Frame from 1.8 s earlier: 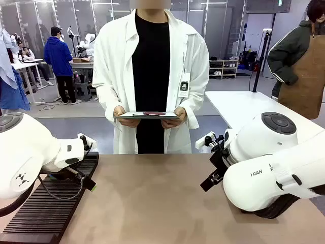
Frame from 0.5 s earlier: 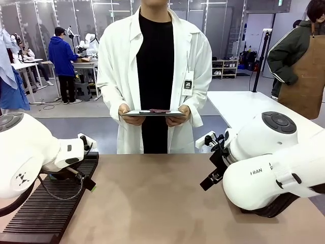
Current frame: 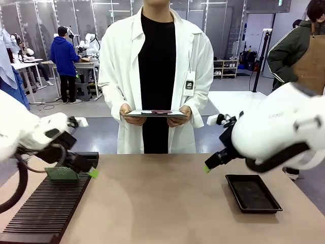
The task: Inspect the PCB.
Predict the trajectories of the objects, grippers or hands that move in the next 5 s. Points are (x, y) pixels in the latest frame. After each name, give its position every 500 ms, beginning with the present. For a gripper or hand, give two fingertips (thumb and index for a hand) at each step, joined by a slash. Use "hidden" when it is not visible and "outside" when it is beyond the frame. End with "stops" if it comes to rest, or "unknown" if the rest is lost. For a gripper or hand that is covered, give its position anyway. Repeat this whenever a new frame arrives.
clipboard with white paper: (155, 114) (155, 114) (155, 115) (154, 116) (153, 116) (151, 117) stops
maroon pen: (161, 112) (161, 112) (161, 113) (160, 114) (160, 115) (158, 116) stops
hand on the left: (127, 112)/(144, 118) (127, 113)/(144, 119) (127, 114)/(143, 120) (126, 115)/(142, 121) (125, 116)/(141, 123) (123, 117)/(140, 123) stops
hand on the right: (183, 112)/(169, 118) (183, 112)/(169, 119) (183, 113)/(169, 120) (182, 114)/(168, 121) (182, 115)/(167, 123) (180, 116)/(166, 123) stops
robot's left gripper: (99, 176)/(84, 171) (64, 159)/(56, 163) outside outside outside outside (44, 166)/(34, 158) (53, 170)/(45, 160) (50, 172)/(46, 157) (44, 177)/(53, 158) (45, 177)/(55, 160)
robot's right gripper: (224, 163)/(207, 171) (241, 156)/(231, 147) (299, 163)/(300, 143) (313, 173)/(312, 152) stops

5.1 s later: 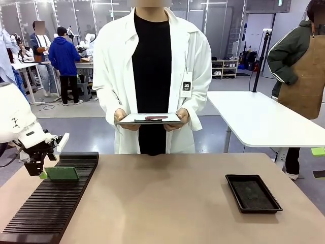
green circuit board: (61, 173) (61, 173) (61, 173) (62, 173) (63, 170) (66, 161) (67, 159) (76, 155) (87, 151) (93, 148) (94, 148)
hand on the left: (122, 118)/(138, 125) (121, 117)/(138, 124) (120, 117)/(137, 124) (120, 117)/(137, 123) (121, 116)/(138, 123) (121, 116)/(138, 123) (122, 116)/(138, 122) (123, 115)/(138, 123) (124, 114)/(138, 123) (126, 113)/(139, 123) (129, 110)/(142, 120)
hand on the right: (179, 117)/(165, 125) (178, 115)/(164, 123) (177, 115)/(163, 123) (178, 115)/(164, 122) (178, 115)/(164, 122) (178, 115)/(164, 122) (179, 114)/(164, 122) (176, 114)/(165, 122) (172, 113)/(166, 123) stops
robot's left gripper: (45, 178)/(55, 160) (46, 181)/(55, 165) (52, 177)/(54, 174) (52, 178)/(54, 174) (53, 176)/(53, 175) (56, 165)/(57, 164) (57, 172)/(57, 172) (73, 160)/(73, 160) (89, 150)/(89, 150) (96, 155)/(96, 156) (96, 155)/(96, 156)

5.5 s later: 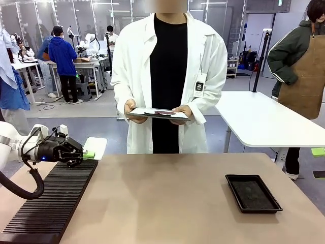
green circuit board: (94, 148) (94, 148) (94, 148) (94, 148) (94, 148) (95, 147) (105, 131) (124, 112) (149, 99) (164, 90) (164, 89)
clipboard with white paper: (158, 114) (161, 114) (169, 114) (171, 109) (168, 111) (165, 114) (167, 118) (169, 119) (166, 116) stops
maroon pen: (165, 113) (168, 113) (175, 112) (182, 107) (176, 109) (171, 113) (174, 117) (175, 119) (173, 115) stops
hand on the left: (133, 107)/(144, 118) (135, 107)/(147, 118) (104, 120)/(119, 128) (91, 134)/(101, 135) (90, 138)/(97, 137) (93, 138)/(99, 135) (104, 124)/(104, 125) (120, 106)/(117, 111) (140, 94)/(140, 98) (152, 86)/(154, 91) (153, 85)/(155, 90)
hand on the right: (173, 110)/(171, 120) (176, 109)/(174, 121) (178, 111)/(174, 119) (177, 105)/(171, 114) (175, 106)/(169, 115) (175, 108)/(172, 119) (179, 112)/(178, 123) (182, 113)/(181, 124) (181, 110)/(179, 121) stops
robot's left gripper: (96, 155)/(96, 156) (96, 155)/(96, 156) (96, 155)/(96, 156) (96, 155)/(96, 156) (96, 155)/(96, 156) (95, 152)/(96, 158) (93, 147)/(94, 160) (91, 145)/(93, 161) (88, 145)/(91, 162) stops

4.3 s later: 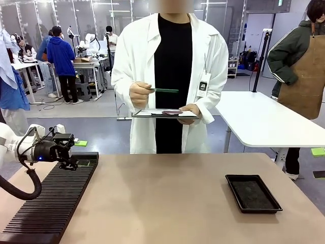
green circuit board: (164, 90) (164, 90) (164, 89) (164, 88) (165, 91) (167, 94) (184, 98) (218, 90) (222, 121) (211, 128) (212, 126)
clipboard with white paper: (165, 114) (165, 115) (165, 115) (166, 116) (165, 116) (167, 117) (177, 121) (190, 121) (187, 125) (184, 128) (188, 130)
maroon pen: (172, 112) (172, 113) (172, 114) (172, 115) (171, 115) (174, 116) (184, 119) (196, 120) (193, 125) hidden hidden
hand on the left: (151, 86)/(154, 91) (152, 86)/(155, 90) (153, 85)/(156, 90) (154, 84)/(157, 89) (153, 88)/(157, 94) (156, 89)/(160, 94) (173, 87)/(177, 92) (203, 85)/(204, 90) (207, 116)/(202, 124) (200, 121)/(195, 129) (201, 121)/(196, 129)
hand on the right: (180, 109)/(178, 119) (179, 109)/(178, 120) (179, 110)/(177, 121) (178, 110)/(177, 122) (178, 110)/(177, 122) (180, 111)/(179, 123) (189, 113)/(187, 125) (198, 114)/(196, 126) (201, 114)/(196, 126) (193, 117)/(190, 129) (197, 118)/(195, 130)
robot's left gripper: (88, 145)/(90, 162) (88, 145)/(90, 162) (87, 143)/(89, 161) (41, 145)/(48, 166) outside outside stops
robot's right gripper: (314, 174)/(312, 153) (314, 174)/(312, 153) (314, 174)/(312, 153) (314, 174)/(312, 153) (314, 174)/(312, 153) (314, 174)/(312, 153) (314, 174)/(312, 153) (314, 174)/(312, 153) (314, 174)/(312, 153) (314, 174)/(312, 153) (298, 170)/(295, 144)

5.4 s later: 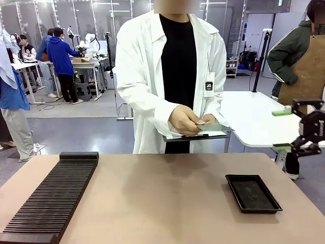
clipboard with white paper: (193, 133) (196, 132) (197, 131) (197, 131) (196, 130) (196, 130) (196, 130) (195, 129) (194, 129) (191, 128) (186, 128)
maroon pen: hidden hidden hidden (201, 132) (199, 131) (199, 131) (199, 131) (198, 130) (197, 130) (195, 129) (193, 129)
hand on the left: (204, 123)/(199, 131) (205, 123)/(200, 131) (206, 122)/(201, 130) (205, 121)/(200, 129) (204, 121)/(198, 129) (203, 120)/(198, 128) (203, 120)/(198, 128) (202, 119)/(198, 128) (201, 117)/(198, 128) (191, 106)/(197, 132) (177, 105)/(189, 128)
hand on the right: (203, 120)/(201, 133) (205, 120)/(202, 132) (205, 120)/(203, 132) (205, 120)/(203, 132) (204, 120)/(202, 131) (203, 119)/(201, 131) (203, 119)/(201, 131) (201, 119)/(201, 131) (199, 119)/(200, 131) (196, 119)/(197, 130) (195, 119)/(191, 130)
robot's right gripper: (276, 147)/(274, 117) (245, 135)/(244, 104) (227, 141)/(225, 111) (213, 139)/(213, 119) (212, 137)/(212, 120) (209, 130)/(209, 126) (209, 130)/(209, 129) stops

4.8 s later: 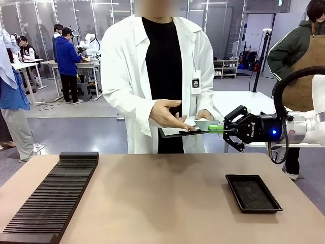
green circuit board: (213, 126) (213, 126) (225, 129) (235, 137) (242, 155) (250, 172) (250, 182) (248, 187) (250, 190) (256, 190) (258, 191)
clipboard with white paper: (187, 128) (183, 129) (170, 124) (160, 120) (156, 115) (152, 110) (151, 110) (152, 111) (156, 111) (164, 110) (176, 112)
maroon pen: (194, 129) (192, 130) (172, 123) (158, 116) (153, 107) (147, 98) (144, 94) (147, 95) (155, 95) (148, 95) (170, 96)
hand on the left: (181, 102)/(193, 129) (172, 108)/(182, 126) (167, 114)/(167, 122) (161, 114)/(157, 117) (155, 104)/(153, 110) (148, 95)/(149, 102) (144, 92)/(146, 99) (148, 93)/(150, 100) (155, 94)/(158, 102) (149, 92)/(150, 102) (170, 95)/(173, 103)
hand on the right: (196, 118)/(192, 130) (193, 119)/(189, 131) (186, 117)/(182, 125) (180, 113)/(176, 120) (174, 109)/(170, 116) (168, 105)/(165, 113) (164, 104)/(161, 113) (164, 105)/(161, 114) (168, 105)/(165, 114) (173, 104)/(170, 113) (185, 105)/(182, 116)
robot's right gripper: (209, 129)/(209, 128) (209, 129)/(209, 128) (212, 127)/(212, 126) (242, 150)/(241, 149) (257, 172)/(256, 171) (256, 184)/(256, 184) (250, 193)/(250, 193) (251, 197)/(246, 191) (256, 199)/(247, 189) (265, 193)/(251, 181) (272, 187)/(255, 175)

